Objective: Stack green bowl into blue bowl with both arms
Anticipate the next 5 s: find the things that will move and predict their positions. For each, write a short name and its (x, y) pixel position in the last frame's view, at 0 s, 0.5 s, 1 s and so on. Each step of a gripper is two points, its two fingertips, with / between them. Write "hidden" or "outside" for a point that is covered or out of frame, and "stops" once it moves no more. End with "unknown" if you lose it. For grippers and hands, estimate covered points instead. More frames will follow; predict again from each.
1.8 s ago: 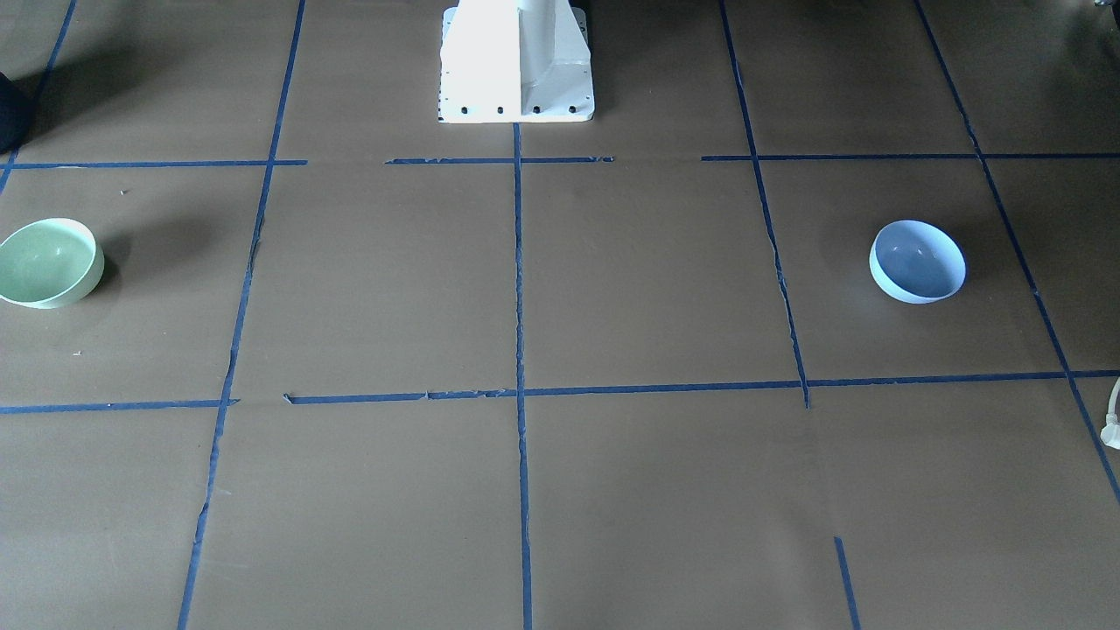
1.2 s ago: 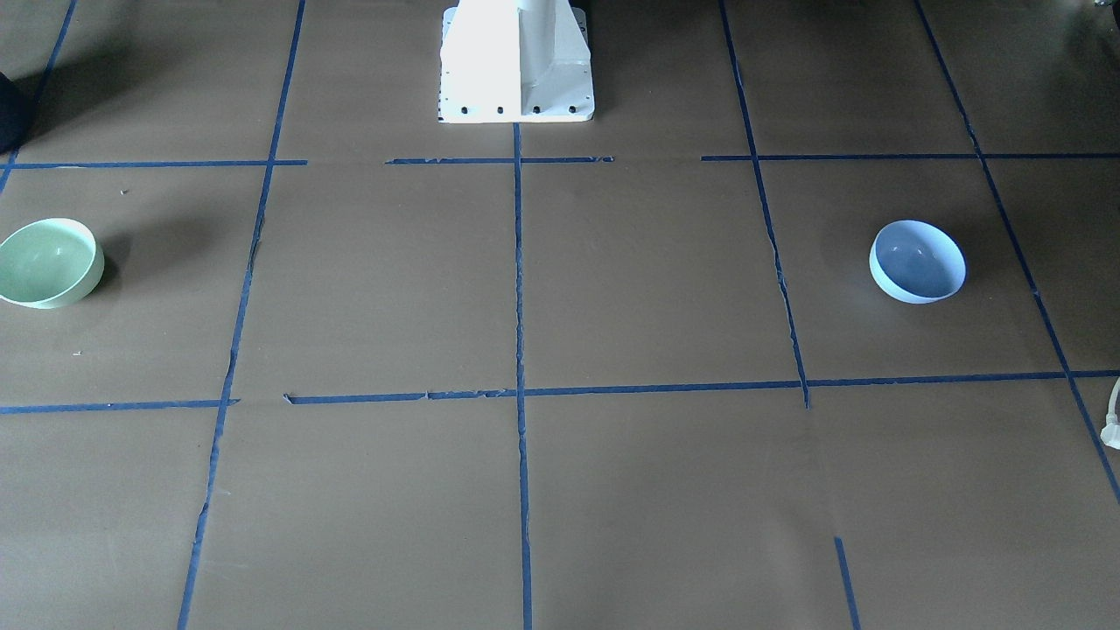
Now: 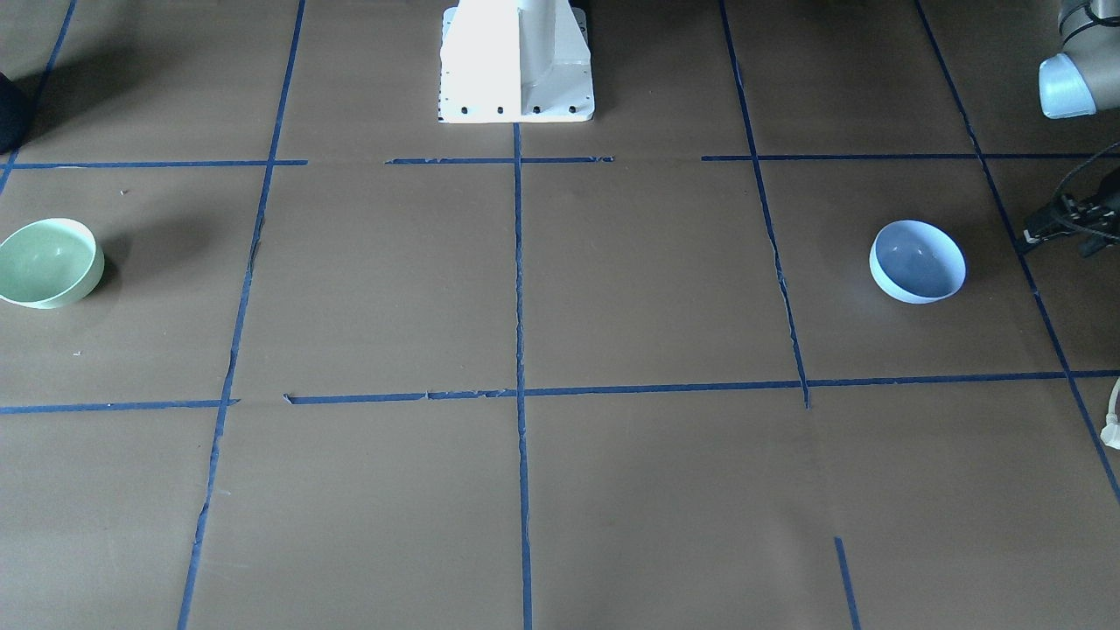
blue bowl: (917, 263) (908, 263) (899, 264) (818, 262) (669, 259) (521, 256) stops
robot's left gripper: (1075, 254)/(1018, 250) (974, 260)/(925, 258) (942, 265)/(915, 264) (869, 278)/(867, 278) (624, 252)/(621, 252) (558, 258)/(555, 258) (554, 260)/(551, 260) (547, 259)/(544, 259) (552, 259)/(544, 259) (577, 252)/(529, 250) (612, 264)/(556, 264)

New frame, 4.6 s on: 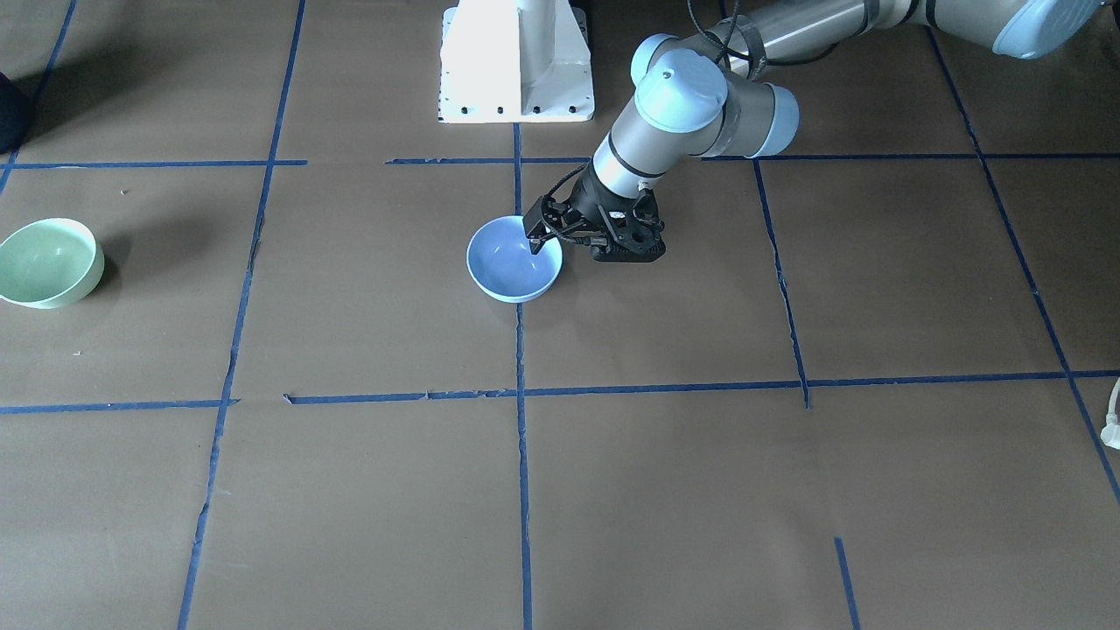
green bowl: (49, 264) (49, 264) (66, 262) (117, 254) (167, 246) (294, 244) (434, 244) (524, 244) (521, 247) (517, 250) (514, 253)
robot's left gripper: (583, 252)/(531, 251) (614, 265)/(558, 265) (615, 265)/(560, 266) (617, 267)/(561, 269) (619, 268)/(562, 269) (649, 255)/(590, 250) (664, 251)/(605, 245) (666, 253)/(607, 248) stops
robot's right gripper: outside outside (38, 271)/outside (53, 277)/(33, 283) (124, 268)/(122, 270) (358, 252)/(355, 253) (487, 243)/(484, 243) (494, 250)/(492, 250) (490, 251)/(487, 251) (491, 250)/(478, 251) (482, 228)/(438, 233)

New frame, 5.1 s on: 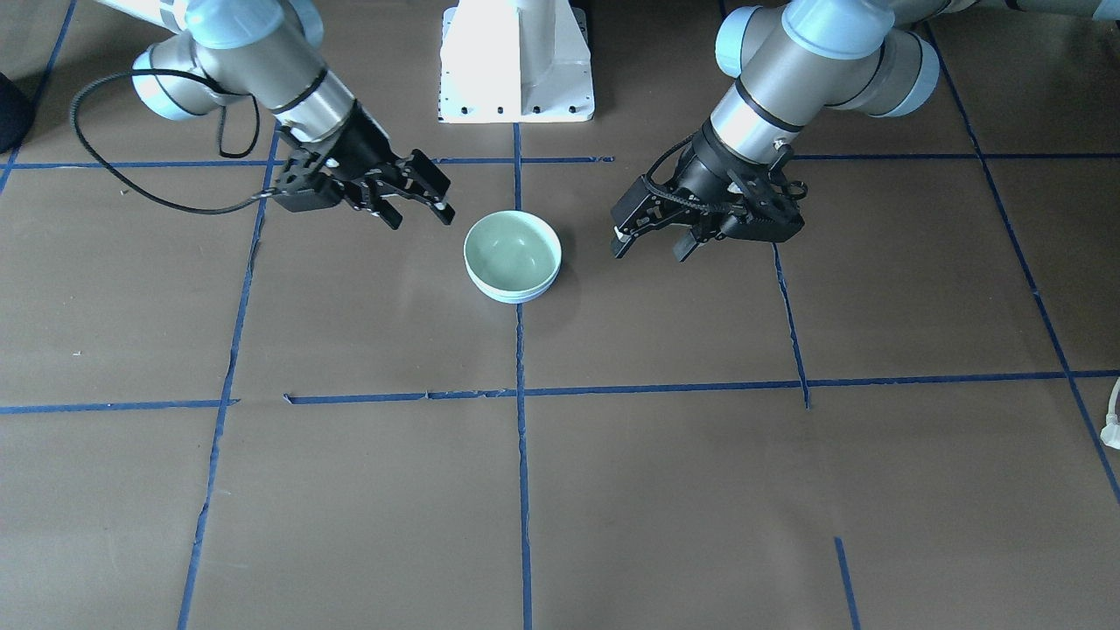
robot's left gripper: (671, 259)/(614, 255) (733, 269)/(676, 263) (896, 285)/(835, 272) (1105, 280)/(1033, 261) outside/(1109, 213) outside outside outside outside outside outside
robot's right gripper: (450, 221)/(402, 227) (208, 249)/(162, 248) (2, 279)/outside outside outside outside outside outside outside stops

